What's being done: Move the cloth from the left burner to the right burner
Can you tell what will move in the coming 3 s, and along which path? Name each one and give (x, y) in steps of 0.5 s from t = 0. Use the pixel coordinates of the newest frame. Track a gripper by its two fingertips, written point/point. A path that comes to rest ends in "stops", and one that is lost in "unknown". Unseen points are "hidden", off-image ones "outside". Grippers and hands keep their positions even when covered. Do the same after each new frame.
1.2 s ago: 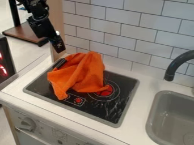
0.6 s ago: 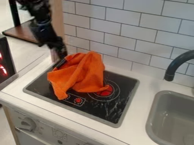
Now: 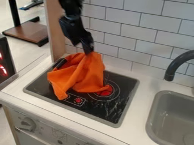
orange cloth: (79, 74) (78, 76) (78, 76) (78, 82) (79, 94) (80, 104) (80, 107)
black robot gripper: (89, 54)/(83, 49) (96, 67)/(89, 62) (97, 73)/(89, 68) (98, 78)/(91, 74) (101, 93)/(94, 87) (103, 107)/(96, 100) (103, 109)/(96, 102)

